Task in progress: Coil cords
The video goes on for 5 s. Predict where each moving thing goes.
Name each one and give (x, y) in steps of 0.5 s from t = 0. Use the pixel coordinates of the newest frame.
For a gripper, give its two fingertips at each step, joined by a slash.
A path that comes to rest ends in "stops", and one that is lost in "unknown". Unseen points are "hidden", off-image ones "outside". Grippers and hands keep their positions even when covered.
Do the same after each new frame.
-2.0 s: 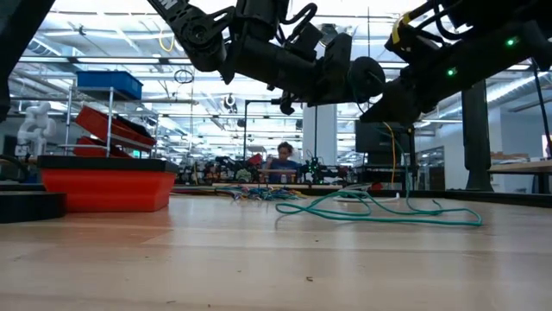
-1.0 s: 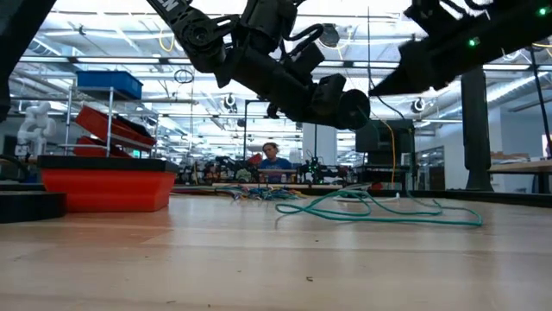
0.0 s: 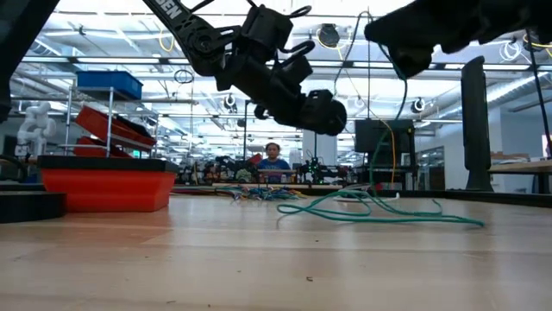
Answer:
green cord: (375, 177) (378, 183) (381, 188) (378, 195) (373, 197) (373, 198) (373, 198) (373, 198) (373, 196) (374, 193) (373, 192)
black spool: (329, 117) (327, 93) (326, 69) (325, 67) (330, 61) (336, 53) (342, 45) (344, 44) (342, 56) (336, 77) (333, 81)
robot's left gripper: (318, 128)/(318, 128) (316, 135)/(316, 135) (319, 85)/(319, 85) (317, 81)/(317, 81) (322, 76)/(322, 76) (332, 69)/(332, 69) (335, 63)/(335, 63) (337, 61)/(337, 61) (329, 72)/(329, 72) (321, 96)/(321, 96) (324, 83)/(324, 83)
robot's right gripper: (366, 35)/(366, 35) (383, 52)/(383, 52) (420, 116)/(420, 117) (449, 149)/(453, 149) (386, 74)/(386, 81) (341, 85)/(348, 83) (337, 92)/(342, 91) (332, 93)/(337, 92) (325, 78)/(325, 78) (348, 65)/(348, 65) (354, 101)/(354, 101)

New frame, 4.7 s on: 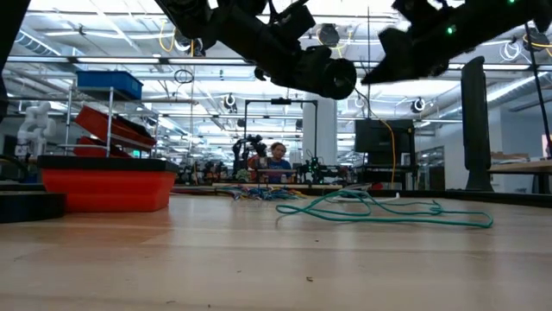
black spool: (336, 79) (332, 82) (328, 86) (325, 87) (329, 78) (330, 77) (332, 74) (338, 69) (342, 64) stops
robot's left gripper: (323, 90)/(323, 90) (323, 82)/(323, 82) (314, 94)/(314, 94) (312, 99)/(312, 99) (317, 89)/(317, 89) (318, 88)/(318, 88) (321, 86)/(321, 86) (329, 83)/(329, 83) (333, 79)/(333, 79) stops
robot's right gripper: (364, 84)/(364, 84) (345, 83)/(345, 83) (354, 17)/(354, 17) (378, 59)/(378, 59) (422, 132)/(422, 132) (461, 157)/(465, 156) (398, 108)/(400, 112) (344, 106)/(349, 101) (333, 107)/(339, 103) (332, 106)/(337, 103) (327, 96)/(327, 96)

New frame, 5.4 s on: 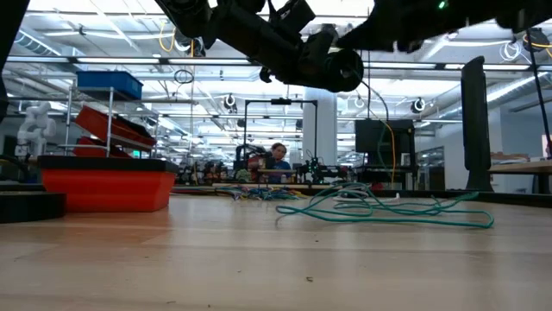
black spool: (342, 71) (342, 70) (336, 78) (332, 83) (334, 79) (334, 79) (337, 75) stops
robot's left gripper: (330, 85)/(330, 85) (330, 84)/(330, 84) (322, 92)/(322, 92) (321, 96)/(321, 96) (323, 91)/(323, 91) (323, 91)/(323, 91) (326, 88)/(326, 88) (329, 87)/(329, 87) (331, 86)/(331, 86) (328, 90)/(328, 90) (328, 90)/(328, 90)
robot's right gripper: (339, 45)/(339, 45) (369, 88)/(369, 88) (352, 24)/(352, 24) (377, 27)/(377, 27) (433, 115)/(433, 116) (484, 155)/(485, 152) (370, 80)/(373, 81) (334, 104)/(340, 102) (324, 106)/(328, 104) (327, 80)/(327, 80) (366, 84)/(366, 84)

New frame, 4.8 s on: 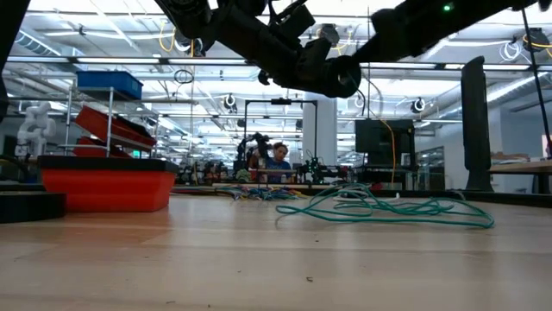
robot's right gripper: (354, 61)/(354, 61) (353, 111)/(353, 111) (353, 53)/(353, 53) (394, 12)/(394, 12) (409, 97)/(409, 97) (451, 142)/(451, 142) (404, 102)/(406, 105) (355, 90)/(361, 91) (329, 110)/(338, 108) (324, 100)/(324, 99) (359, 67)/(359, 67)

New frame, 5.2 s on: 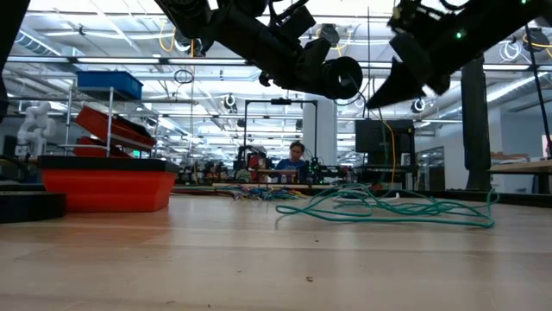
robot's right gripper: (369, 108)/(369, 108) (339, 71)/(339, 71) (366, 31)/(366, 31) (421, 102)/(421, 102) (445, 127)/(445, 127) (455, 162)/(455, 161) (476, 184)/(476, 181) (471, 174)/(469, 172) (410, 111)/(408, 108) (373, 98)/(381, 97) (360, 98)/(369, 98)

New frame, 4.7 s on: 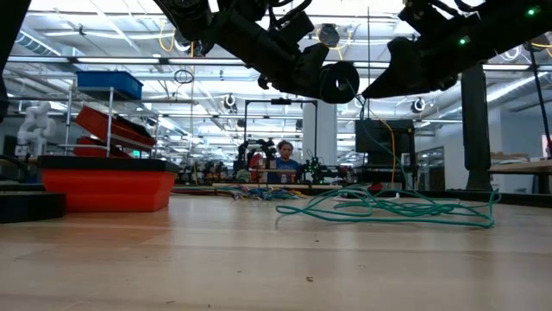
black spool: (338, 82) (339, 82) (339, 80) (329, 94) (334, 85) (337, 73) stops
robot's left gripper: (326, 96)/(326, 96) (327, 96)/(327, 96) (328, 93)/(328, 93) (318, 106)/(318, 106) (323, 97)/(323, 97) (327, 87)/(327, 87) stops
robot's right gripper: (365, 95)/(373, 95) (356, 105)/(362, 105) (351, 122)/(351, 122) (326, 77)/(326, 77) (379, 110)/(379, 110) (372, 134)/(372, 134) (411, 167)/(411, 170) (379, 73)/(377, 86) (352, 72)/(358, 75) (337, 89)/(342, 93) (331, 69)/(331, 69)

